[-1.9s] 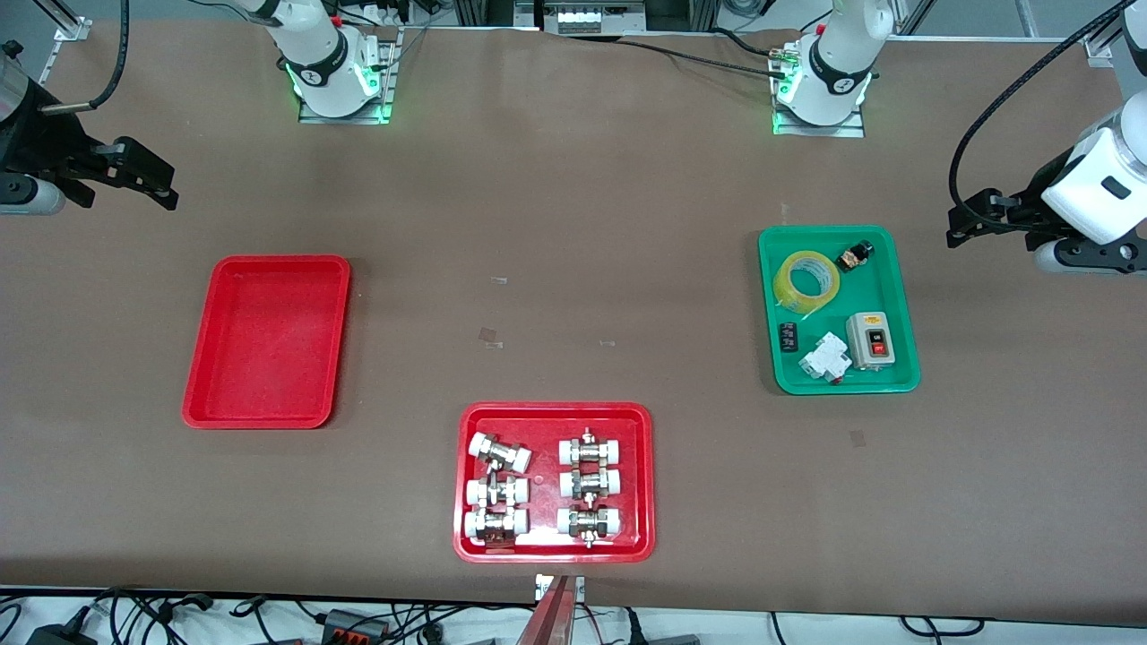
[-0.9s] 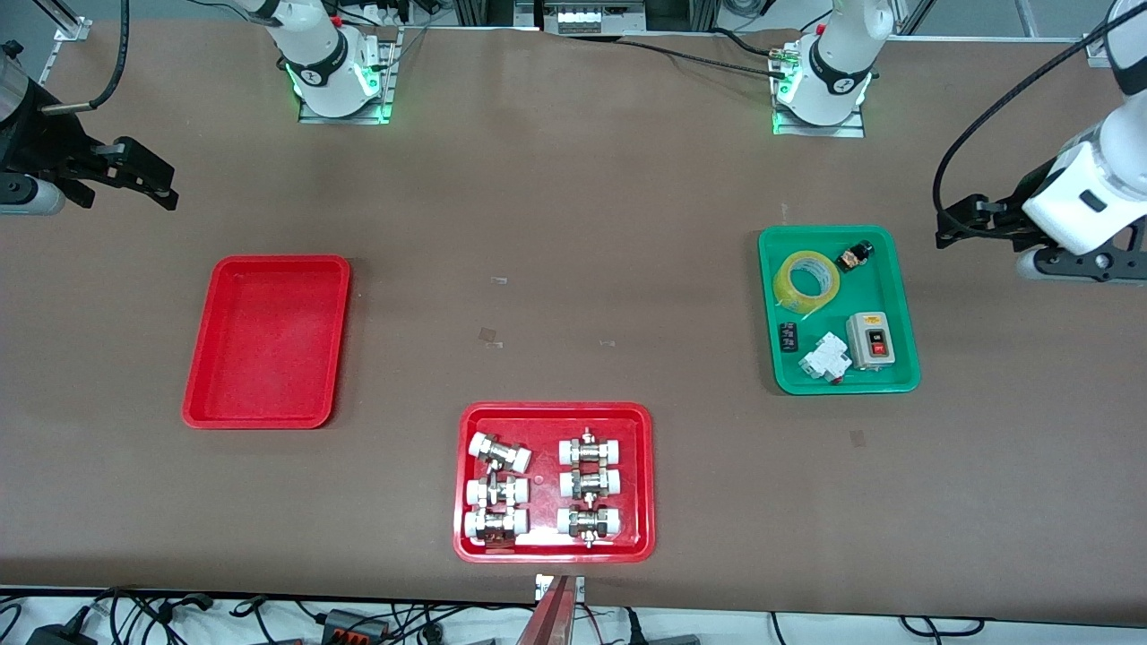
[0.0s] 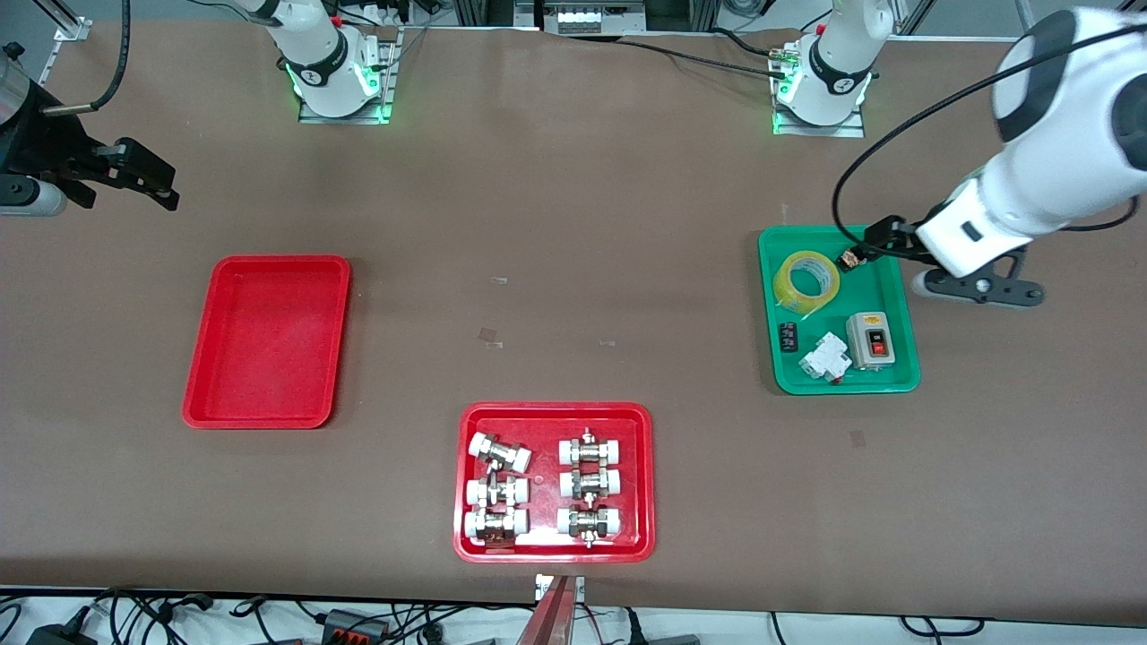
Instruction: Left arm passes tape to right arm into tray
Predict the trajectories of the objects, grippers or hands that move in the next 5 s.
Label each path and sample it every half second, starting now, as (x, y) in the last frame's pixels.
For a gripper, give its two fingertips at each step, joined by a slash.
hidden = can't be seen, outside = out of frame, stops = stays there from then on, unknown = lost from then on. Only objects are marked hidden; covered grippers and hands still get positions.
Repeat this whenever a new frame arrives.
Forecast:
yellow tape roll: (806, 281) (806, 281) (806, 281) (806, 281) (806, 281) (806, 281) (806, 281) (806, 281) (809, 284) (821, 294) (780, 308)
robot's left gripper: (870, 255)/(935, 264) (837, 283)/(891, 289) (835, 285)/(885, 288) (839, 298)/(885, 298) (832, 286)/(877, 287) (796, 277)/(842, 278) (802, 273)/(847, 272) (799, 273)/(837, 270) (824, 276)/(834, 275) (837, 293)/(848, 291) (809, 307)/(821, 304)

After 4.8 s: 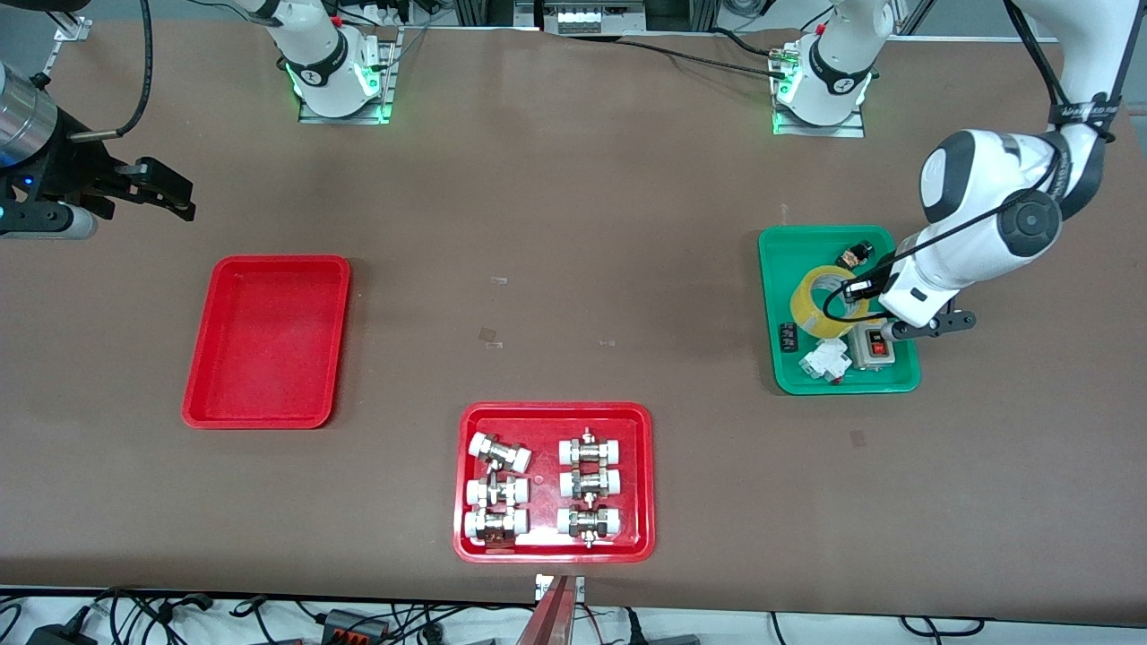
yellow tape roll: (828, 301) (700, 319) (576, 335) (478, 309) (456, 306) (456, 309) (458, 312) (460, 316) (462, 321) (446, 340) (340, 335)
robot's left gripper: (845, 298)/(856, 297) (722, 322)/(733, 319) (590, 327)/(600, 323) (485, 301)/(495, 298) (469, 300)/(478, 297) (467, 300)/(476, 297) (470, 303)/(479, 300) (474, 311)/(483, 307) (476, 322)/(491, 316) (555, 399)/(582, 373) (711, 375)/(741, 343)
robot's right gripper: (114, 212)/(189, 214) (115, 213)/(189, 214) (123, 217)/(196, 219) (197, 218)/(256, 207) (302, 278)/(339, 251) (376, 322)/(412, 294) (413, 337)/(450, 311) (434, 334)/(458, 318) (435, 335)/(458, 319) (429, 341)/(451, 327) (315, 337)/(329, 323)

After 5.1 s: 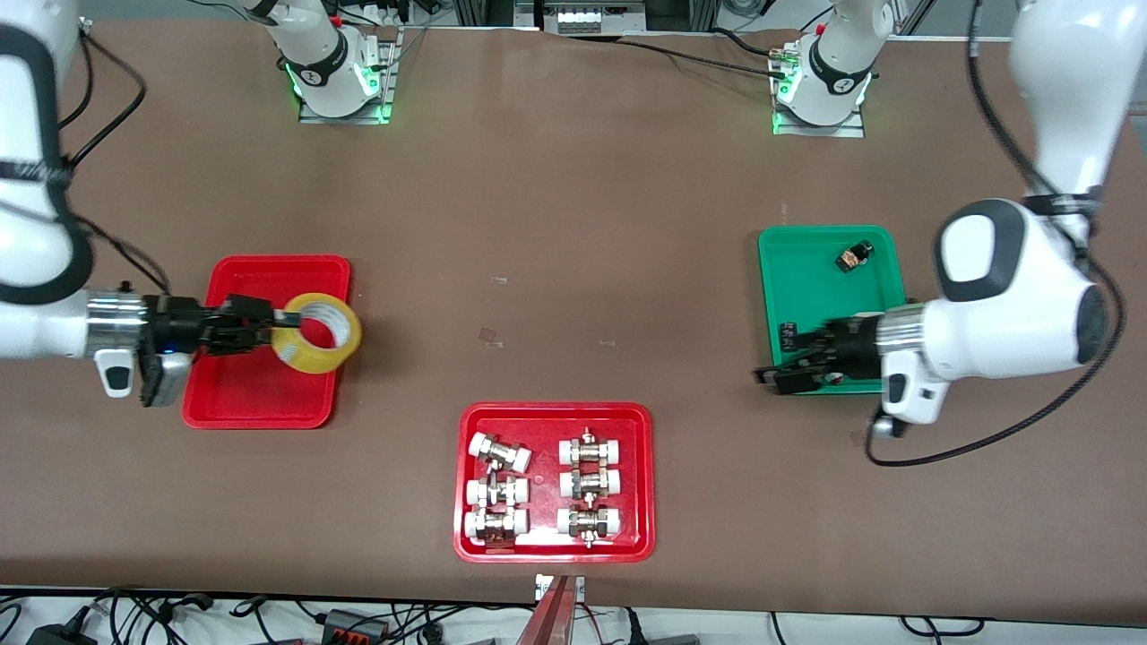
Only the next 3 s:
yellow tape roll: (315, 333) (287, 324) (280, 330) stops
robot's left gripper: (751, 375)/(782, 344) (847, 360)/(895, 343) (952, 317)/(1014, 303) (897, 294)/(965, 282) (920, 280)/(983, 266) (913, 239)/(980, 228) (936, 230)/(1002, 223)
robot's right gripper: (293, 336)/(304, 321) (264, 329)/(269, 312) (251, 342)/(266, 313) (203, 361)/(235, 321) (149, 290)/(208, 267) (107, 219)/(179, 209) (80, 214)/(157, 207)

